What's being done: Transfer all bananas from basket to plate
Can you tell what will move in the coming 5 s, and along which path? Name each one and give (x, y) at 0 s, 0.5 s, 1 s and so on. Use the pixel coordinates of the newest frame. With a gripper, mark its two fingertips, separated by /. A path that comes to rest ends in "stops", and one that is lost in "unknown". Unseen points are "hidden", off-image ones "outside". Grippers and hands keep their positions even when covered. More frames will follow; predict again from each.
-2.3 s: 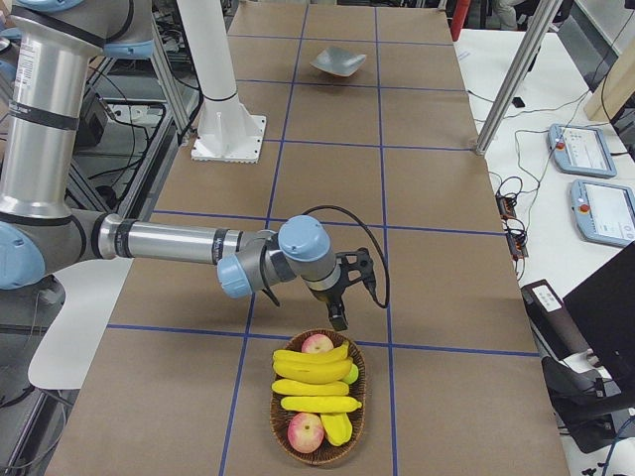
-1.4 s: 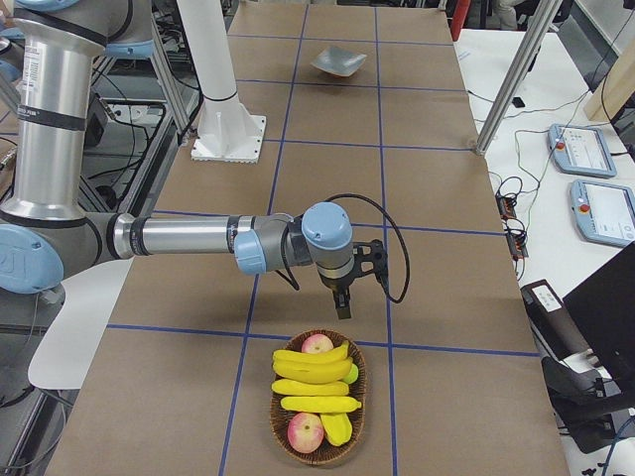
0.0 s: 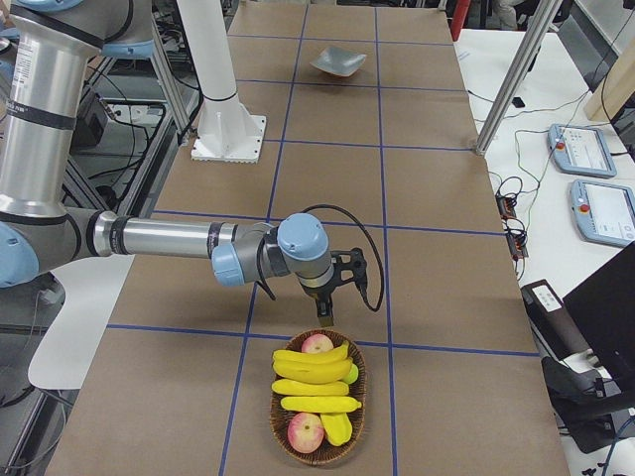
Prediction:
yellow banana: (313, 372) (313, 372) (313, 372) (313, 372) (313, 372) (313, 372) (313, 372) (316, 369) (325, 366) (340, 338) (361, 293)
robot's right gripper: (326, 284)/(330, 318) (315, 292)/(318, 327) (314, 303)/(316, 338) (302, 321)/(306, 356) (296, 341)/(302, 377) (297, 349)/(300, 386) (298, 353)/(298, 385) (302, 360)/(303, 379) (307, 359)/(307, 378) (322, 345)/(322, 364) (345, 295)/(344, 313)

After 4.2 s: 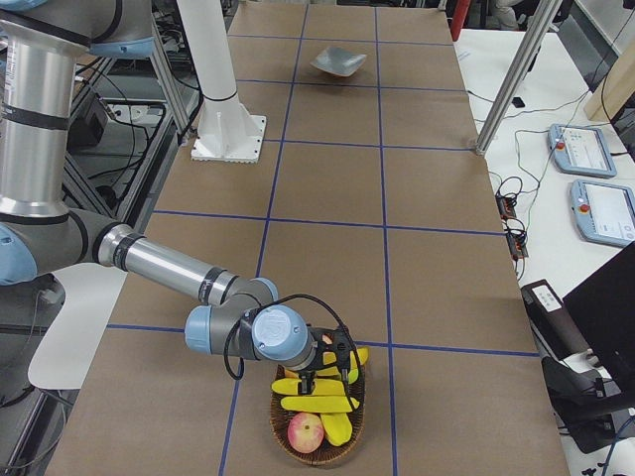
yellow banana: (328, 364) (349, 319) (369, 269) (383, 176) (375, 149) (366, 122) (358, 95) (359, 92) stops
robot's left gripper: outside/(361, 3) outside/(363, 5) (376, 11)/(376, 14) (381, 31)/(383, 32) (383, 50)/(386, 51) (377, 68)/(381, 69) (373, 78)/(379, 78) (365, 87)/(372, 87) (363, 90)/(370, 91) (364, 94)/(367, 95) (364, 95)/(367, 96)
robot's right gripper: (313, 355)/(314, 374) (332, 329)/(331, 348) (356, 258)/(355, 275) (371, 172)/(371, 185) (355, 124)/(355, 135) (348, 103)/(347, 114) (342, 91)/(341, 102) (343, 87)/(342, 97) (344, 84)/(343, 95) (344, 83)/(343, 94) (342, 77)/(340, 100)

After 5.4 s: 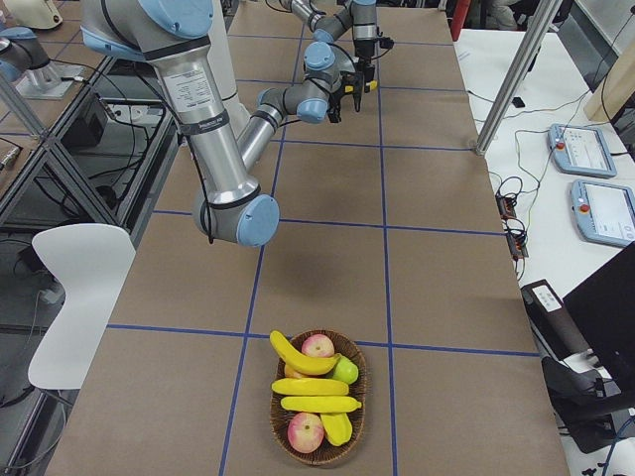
yellow banana: (358, 88) (349, 71) (345, 62) (344, 59) (342, 56) stops
robot's left gripper: (362, 93)/(366, 94) (352, 74)/(353, 79) (346, 61)/(347, 68) (343, 57)/(343, 65) (347, 56)/(347, 64) (347, 55)/(347, 64) (352, 49)/(352, 66) (358, 47)/(359, 62) stops
robot's right gripper: (342, 95)/(339, 118) (348, 110)/(344, 133) (350, 116)/(345, 139) (351, 122)/(346, 144) (351, 124)/(346, 146) (352, 125)/(347, 147) (352, 126)/(348, 148) (355, 139)/(350, 161) (368, 174)/(364, 199) (356, 232)/(344, 259) (321, 282)/(305, 307)

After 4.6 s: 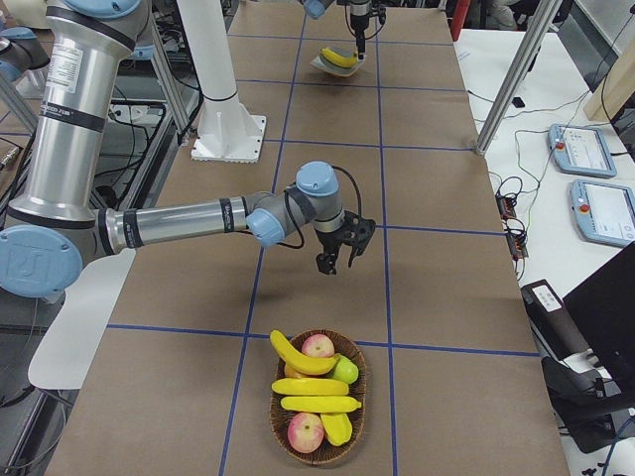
curved yellow banana: (303, 358) (303, 358) (303, 358) (303, 358) (303, 359) (305, 358) (307, 357) (310, 356) (308, 353) (305, 349) (320, 323)
robot's right gripper: (347, 246)/(333, 272) (317, 290)/(299, 316) (313, 313)/(293, 339) (310, 321)/(288, 346) (309, 324)/(285, 348) (307, 329)/(283, 352) (305, 334)/(282, 356) (299, 340)/(288, 351) (299, 331)/(288, 343) (290, 332)/(280, 344) (294, 332)/(284, 344)

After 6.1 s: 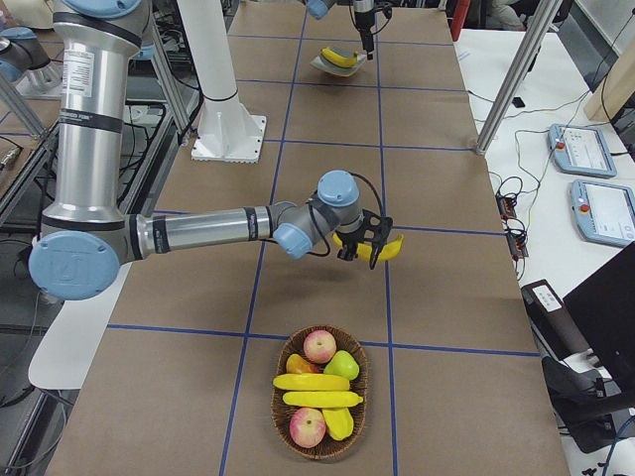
curved yellow banana: (369, 249) (369, 180) (365, 138) (360, 112) (354, 86) (355, 80) (357, 76) (359, 74) (359, 74) (358, 74) (356, 70)
robot's left gripper: (365, 53)/(369, 62) (372, 59)/(377, 64) (373, 63)/(376, 64) (368, 68)/(369, 67) (364, 75)/(366, 71) (362, 80)/(365, 76) (361, 83)/(364, 79) (359, 85)/(361, 82) (358, 86)/(360, 84) (358, 87)/(359, 86) (361, 80)/(362, 80)
robot's right gripper: (361, 239)/(356, 250) (365, 167)/(362, 178) (349, 128)/(346, 138) (341, 105)/(338, 115) (340, 91)/(337, 101) (341, 81)/(337, 91) (343, 73)/(340, 83) (344, 69)/(341, 80) (345, 68)/(341, 79) (344, 63)/(337, 86) (344, 77)/(336, 101)

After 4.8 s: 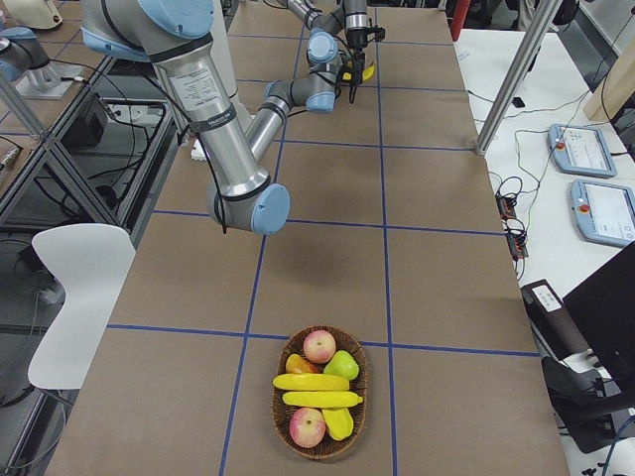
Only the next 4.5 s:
curved yellow banana: (358, 73) (353, 65) (347, 57) (343, 52) (342, 53) (341, 55) (340, 58) (339, 61) stops
robot's left gripper: (358, 86)/(359, 86) (359, 75)/(359, 77) (352, 69)/(350, 72) (348, 60)/(346, 64) (346, 61)/(344, 66) (347, 62)/(344, 67) (347, 62)/(343, 68) (350, 58)/(341, 69) stops
robot's right gripper: (341, 69)/(334, 93) (345, 81)/(337, 105) (345, 85)/(337, 109) (347, 86)/(339, 110) (347, 86)/(339, 110) (347, 85)/(339, 109) (347, 84)/(339, 108) (346, 84)/(339, 109) (349, 93)/(341, 117) (359, 140)/(351, 166)

